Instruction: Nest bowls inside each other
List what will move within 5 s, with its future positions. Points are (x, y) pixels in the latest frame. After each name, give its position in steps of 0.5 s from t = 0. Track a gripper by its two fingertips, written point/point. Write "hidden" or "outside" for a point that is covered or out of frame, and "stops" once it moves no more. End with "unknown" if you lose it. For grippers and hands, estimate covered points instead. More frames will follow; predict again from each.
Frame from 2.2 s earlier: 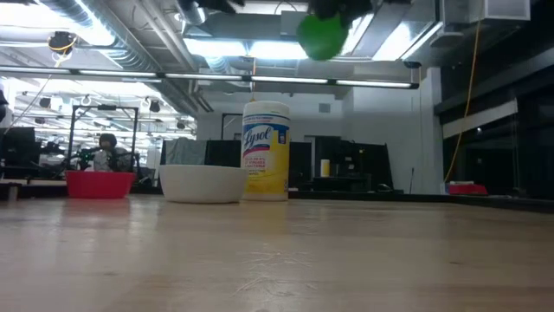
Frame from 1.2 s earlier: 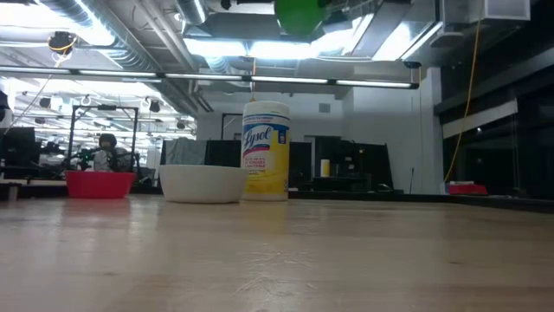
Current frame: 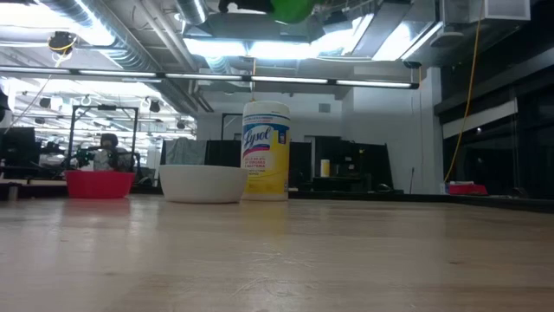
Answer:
green bowl: (292, 2) (251, 42) (211, 92) (199, 132) (201, 149) (200, 157) (198, 166) (197, 174) stops
robot's left gripper: (272, 11)/(272, 11) (241, 53)/(241, 53) (201, 98)/(201, 98) (189, 137)/(189, 137) (191, 148)/(191, 148) (192, 163)/(192, 163) (184, 157)/(186, 153) (245, 75)/(250, 68) (169, 2)/outside (107, 56)/(113, 48) (103, 130)/(109, 126)

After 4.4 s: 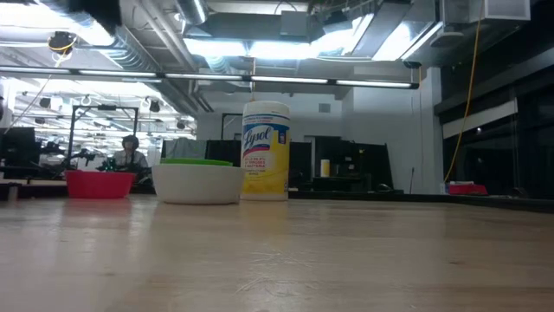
red bowl: (100, 185) (100, 185) (100, 185) (100, 185) (100, 185) (128, 160) (156, 134) (182, 118) (202, 135) (204, 139) (201, 151)
robot's left gripper: (115, 35)/(120, 27) (106, 120)/(112, 115) (97, 147)/(103, 145) (108, 160)/(117, 156) (107, 179)/(115, 177) (114, 176)/(114, 176) (162, 98)/(162, 98) (190, 104)/(190, 104) (209, 125)/(209, 124) (206, 125)/(206, 125) (199, 140)/(199, 140)

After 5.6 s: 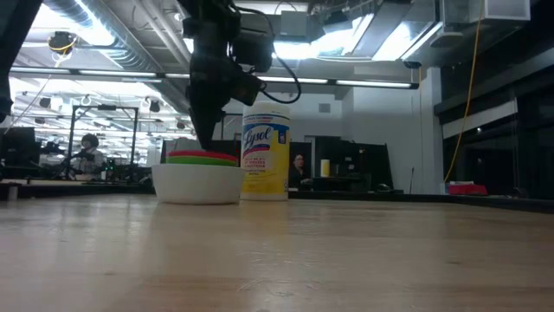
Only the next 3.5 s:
robot's left gripper: (205, 148)/(205, 145) (234, 87)/(241, 74) outside outside outside outside outside (133, 16)/outside
robot's right gripper: outside outside outside outside outside outside/(498, 5) (445, 34)/(441, 48) (433, 60)/(432, 71)

